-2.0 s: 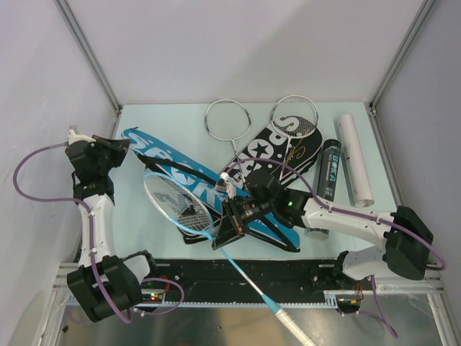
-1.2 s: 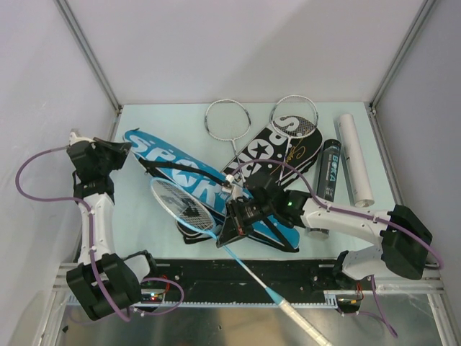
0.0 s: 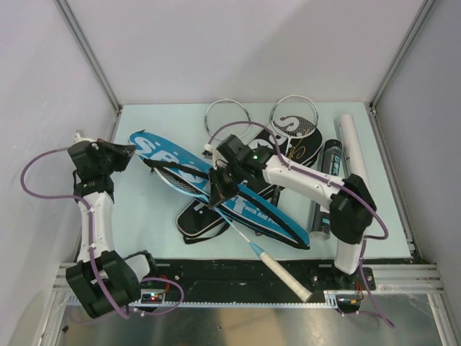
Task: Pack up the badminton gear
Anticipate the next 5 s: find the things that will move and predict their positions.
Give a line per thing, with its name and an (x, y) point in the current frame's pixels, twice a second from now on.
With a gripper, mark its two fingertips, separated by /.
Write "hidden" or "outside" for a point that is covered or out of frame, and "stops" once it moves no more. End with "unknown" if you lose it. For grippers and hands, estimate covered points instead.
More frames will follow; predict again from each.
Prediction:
blue badminton racket: (227, 221) (230, 218) (229, 218) (229, 217) (229, 216) (228, 215) (215, 198) hidden hidden hidden hidden
blue racket bag: (216, 190) (217, 190) (211, 190) (208, 188) (207, 188) (207, 187) (205, 183) (204, 178) (207, 177) (208, 178) (209, 180)
robot's left gripper: (135, 147)/(135, 147) (134, 153)/(134, 153) (126, 149)/(126, 149) (124, 147)/(124, 147) (124, 147)/(124, 147) (123, 147)/(123, 147) (124, 146)/(124, 146) (123, 145)/(123, 145) (123, 144)/(123, 144) (124, 148)/(124, 148) (123, 149)/(123, 149)
robot's right gripper: (211, 207)/(211, 207) (212, 200)/(218, 198) (232, 203)/(240, 193) (263, 248)/(271, 235) (269, 251)/(277, 241) (273, 241)/(273, 241) (260, 222)/(261, 221) (252, 210)/(252, 209) (246, 206)/(251, 194) (257, 207)/(263, 195) (274, 204)/(281, 194)

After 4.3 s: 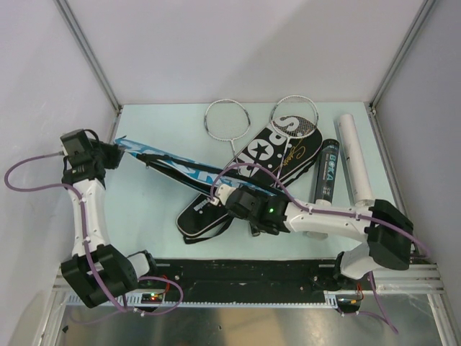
robot's left gripper: (124, 147)/(124, 147) (124, 150)/(124, 150) (123, 149)/(123, 149) (123, 149)/(123, 149) (124, 149)/(124, 149) (126, 151)/(126, 151) (126, 153)/(126, 153) (126, 153)/(126, 153) (125, 154)/(125, 154) (122, 154)/(122, 154) (114, 154)/(114, 154)
robot's right gripper: (252, 207)/(258, 194) (269, 207)/(276, 195) (277, 204)/(282, 196) (253, 186)/(262, 179) (183, 181)/(196, 177) (153, 178)/(165, 175) (146, 170)/(156, 169) (146, 168)/(154, 166) (152, 164)/(152, 164) (188, 179)/(188, 179) (269, 195)/(269, 195)

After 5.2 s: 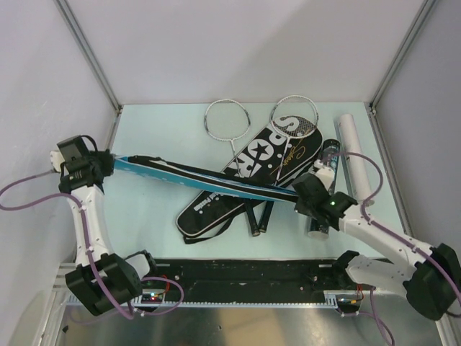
blue racket bag: (207, 180) (208, 180) (207, 178) (207, 177) (201, 171) (193, 165) (165, 160) (154, 166) stops
robot's left gripper: (112, 156)/(112, 156) (112, 155)/(112, 155) (113, 151)/(113, 151) (119, 148)/(119, 148) (116, 135)/(123, 112) (107, 123)/(123, 105) (110, 141)/(129, 126) (112, 147)/(130, 131) (128, 154)/(144, 139) (173, 165)/(189, 159) (198, 176)/(214, 174)
robot's right gripper: (301, 204)/(301, 204) (304, 201)/(313, 204) (245, 194)/(259, 180) (220, 191)/(223, 183) (215, 179)/(216, 178) (205, 177)/(206, 176) (167, 162)/(167, 162) (151, 158)/(157, 162) (181, 142)/(193, 148) (252, 161)/(265, 166) (286, 165)/(296, 168)

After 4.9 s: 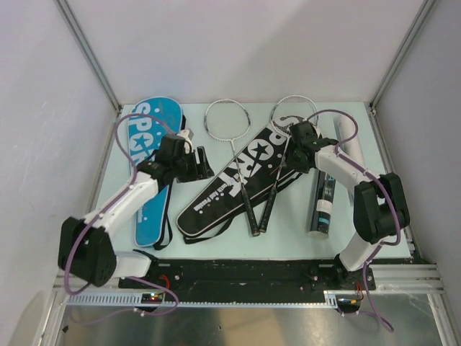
white racket with black grip: (236, 161) (235, 162) (234, 162) (233, 162) (233, 162) (229, 163) (217, 159) (206, 154) stops
white racket with black grip: (284, 159) (281, 159) (278, 159) (280, 161) (302, 166) (311, 162) (313, 162) (314, 164) (318, 168) (323, 171) (320, 177)
robot's left gripper: (196, 176)/(213, 173) (219, 165)/(232, 163) (230, 170)/(241, 168) (224, 172)/(236, 174) (232, 173)/(245, 180) (232, 179)/(238, 181) (198, 162)/(198, 162) (194, 154)/(205, 160) (231, 181)/(239, 191) (242, 201)/(248, 210) (245, 208)/(246, 210)
robot's right gripper: (285, 166)/(296, 170) (280, 165)/(289, 168) (278, 163)/(278, 163) (279, 165)/(279, 165) (300, 175)/(300, 175) (308, 173)/(308, 173) (310, 173)/(310, 173) (311, 175)/(311, 175) (313, 184)/(313, 184) (318, 185)/(318, 185) (319, 185)/(319, 185)

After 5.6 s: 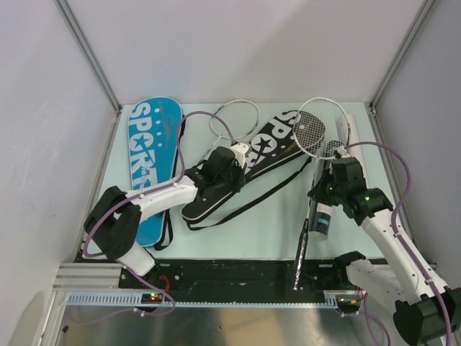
white racket with black grip: (316, 185) (310, 195) (310, 197) (310, 199) (306, 212) (299, 227) (296, 236) (292, 243) (288, 249) (284, 256) (276, 239)
robot's left gripper: (245, 182)/(245, 182) (250, 195)/(250, 195) (250, 197)/(254, 201) (248, 199)/(248, 199) (247, 190)/(247, 190) (245, 182)/(245, 182) (246, 181)/(246, 181) (244, 174)/(244, 174) (243, 169)/(243, 169) stops
robot's right gripper: (311, 194)/(311, 194) (306, 203)/(306, 203) (307, 205)/(307, 205) (307, 205)/(307, 205) (307, 216)/(307, 216) (296, 232)/(296, 232) (296, 237)/(296, 237) (292, 248)/(292, 248) (290, 264)/(290, 264) (285, 271)/(285, 271) (283, 270)/(283, 270)

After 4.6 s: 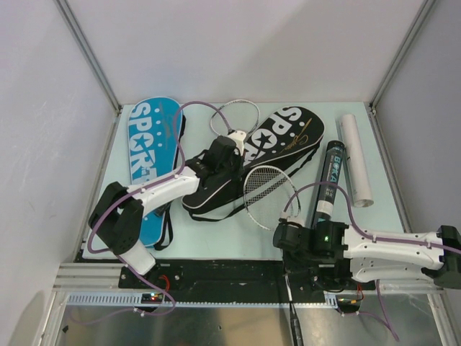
black racket bag: (256, 161) (255, 164) (254, 166) (253, 169) (247, 171) (242, 172) (239, 170) stops
white racket with black grip: (206, 154) (205, 155) (204, 155) (202, 155) (197, 157) (192, 158) stops
white racket with black grip: (283, 257) (275, 236) (268, 215) (260, 196) (255, 186) (249, 176) (246, 173) (244, 169) (243, 167) hidden hidden
robot's left gripper: (243, 170)/(243, 170) (244, 170)/(244, 170) (246, 180)/(246, 180) (250, 185)/(250, 185) (248, 184)/(248, 184) (246, 185)/(246, 185) (242, 187)/(244, 187) (224, 194)/(235, 198) (217, 188)/(228, 193) (226, 194)/(226, 194) (236, 191)/(236, 191)
robot's right gripper: (285, 273)/(285, 273) (281, 265)/(281, 265) (271, 223)/(271, 223) (260, 190)/(260, 190) (257, 175)/(257, 175) (249, 169)/(249, 169) (243, 165)/(243, 165) stops

